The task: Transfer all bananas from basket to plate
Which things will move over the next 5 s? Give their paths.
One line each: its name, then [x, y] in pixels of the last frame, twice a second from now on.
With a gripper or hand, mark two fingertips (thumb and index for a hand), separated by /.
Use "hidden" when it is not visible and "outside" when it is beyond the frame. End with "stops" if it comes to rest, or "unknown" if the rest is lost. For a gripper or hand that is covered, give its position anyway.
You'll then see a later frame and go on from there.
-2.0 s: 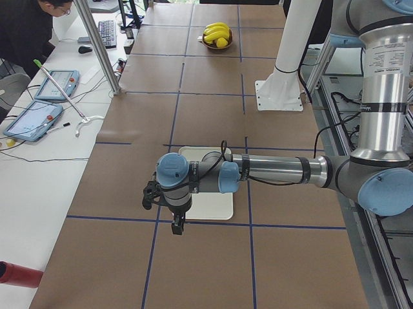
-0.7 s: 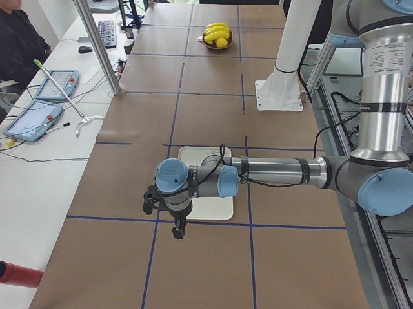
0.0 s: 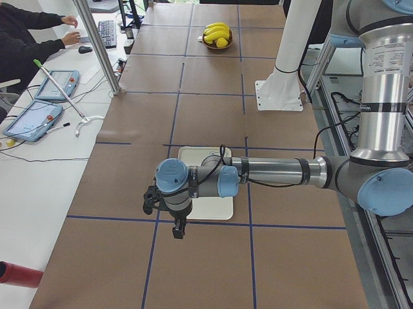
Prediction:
hand on the left: [78, 33]/[81, 36] [83, 37]/[88, 40] stops
hand on the right: [73, 25]/[77, 27] [85, 31]/[90, 30] stops
robot's left gripper: [182, 233]/[187, 209] [182, 233]/[186, 209] [181, 232]/[186, 208] [182, 232]/[186, 208] [181, 230]/[186, 206] [180, 226]/[184, 202] stops
robot's right gripper: outside outside outside [204, 0]/outside [215, 7]/[214, 3] [217, 15]/[216, 11] [218, 22]/[217, 17] [220, 24]/[218, 19] [222, 25]/[220, 22] stops

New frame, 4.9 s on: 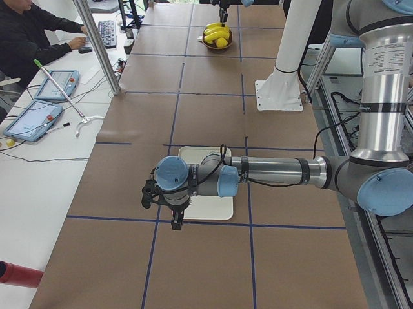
yellow banana: [217, 27] [217, 24] [217, 21] [214, 19] [206, 16] [198, 14] [195, 18] [199, 32] [202, 46] [206, 48] [209, 49]
robot's left gripper: [180, 224]/[183, 200] [179, 222]/[183, 199] [179, 222]/[183, 198] [179, 221]/[183, 197] [179, 221]/[183, 197] [177, 213]/[181, 189] [167, 175]/[169, 153] [170, 126]/[169, 107] [183, 86]/[177, 69] [196, 65]/[190, 50] [202, 60]/[196, 44]
robot's right gripper: [223, 27]/[221, 24] [223, 27]/[222, 25] [223, 22]/[222, 21] [220, 14]/[219, 13] [214, 5]/[212, 5] [199, 8]/[199, 8] [199, 31]/[199, 31] [204, 41]/[204, 41] [208, 47]/[207, 47] [211, 50]/[211, 50] [214, 52]/[213, 52]

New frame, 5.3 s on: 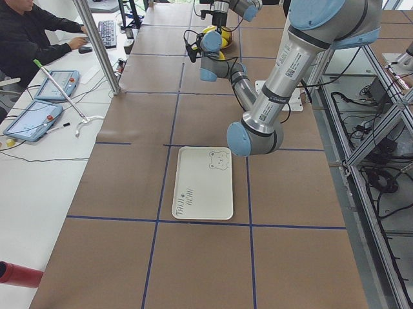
yellow banana: [212, 50] [212, 50] [212, 50] [212, 51] [203, 73] [189, 106] [195, 152] [200, 188] [199, 195] [199, 203] [199, 203]
robot's left gripper: [206, 59]/[200, 43] [206, 58]/[201, 43] [205, 53]/[203, 46] [204, 53]/[203, 48] [194, 73]/[193, 67] [183, 119]/[181, 113] [189, 174]/[189, 168] [194, 196]/[193, 190] [193, 202]/[192, 196] [193, 198]/[190, 180] [187, 176]/[187, 158]
robot's right gripper: [214, 52]/[214, 52] [214, 52]/[214, 52] [215, 51]/[214, 51] [215, 47]/[214, 48] [214, 40]/[212, 41] [211, 36]/[210, 37] [206, 34]/[207, 35] [205, 35]/[206, 35] [205, 34]/[205, 35] [203, 32]/[204, 32] [203, 25]/[203, 23]

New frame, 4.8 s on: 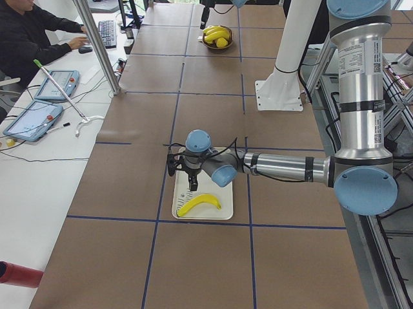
robot's left gripper: [191, 186]/[189, 168] [185, 168]/[185, 150] [185, 162]/[184, 144] [184, 157]/[183, 139] [186, 155]/[185, 137] stops
robot's right gripper: [201, 28]/[202, 28] [209, 20]/[208, 17] [216, 11]/[214, 8] [219, 13]/[218, 10] [222, 17]/[220, 14] [224, 22]/[222, 19] [222, 25]/[220, 22] [222, 27]/[220, 25] [223, 28]/[221, 26] stops

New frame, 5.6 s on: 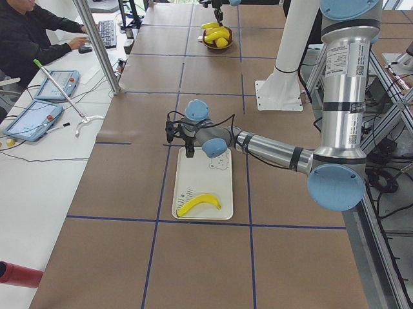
yellow banana: [213, 27] [206, 26] [199, 25] [192, 24] [199, 35] [207, 48] [212, 55] hidden hidden hidden hidden
robot's left gripper: [188, 155]/[186, 137] [188, 154]/[186, 137] [186, 149]/[185, 132] [183, 121]/[179, 104] [193, 92]/[189, 75] [203, 75]/[199, 58] [210, 67]/[207, 51] [212, 65]/[208, 49] [211, 64]/[209, 53] [211, 62]/[209, 56] [206, 72]/[204, 66]
robot's right gripper: [221, 27]/[220, 26] [220, 15]/[219, 14] [209, 6]/[208, 5] [198, 21]/[198, 20] [209, 48]/[208, 47] [218, 58]/[218, 58] [220, 60]/[219, 60] [221, 61]/[220, 60] [221, 61]/[220, 60] [222, 60]/[221, 58] [221, 53]/[220, 52]

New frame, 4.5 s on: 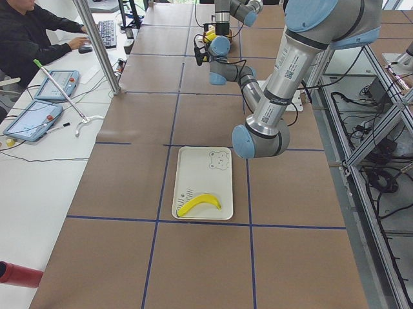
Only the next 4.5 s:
yellow banana: hidden hidden [201, 107] [204, 145] [203, 174] [198, 185] stops
robot's left gripper: [211, 62]/[209, 56] [206, 71]/[205, 65] [197, 109]/[196, 103] [202, 154]/[201, 149] [200, 176]/[198, 171] [193, 183]/[192, 173] [194, 162]/[193, 148] [195, 131]/[192, 116] [197, 122]/[194, 108] [199, 120]/[195, 106]
robot's right gripper: [222, 60]/[221, 59] [221, 54]/[220, 53] [215, 47]/[214, 46] [213, 47]/[213, 45] [212, 47]/[212, 46] [212, 47]/[212, 45] [216, 42]/[217, 39] [220, 30]/[219, 26] [219, 22]/[215, 16] [218, 23]/[214, 17]

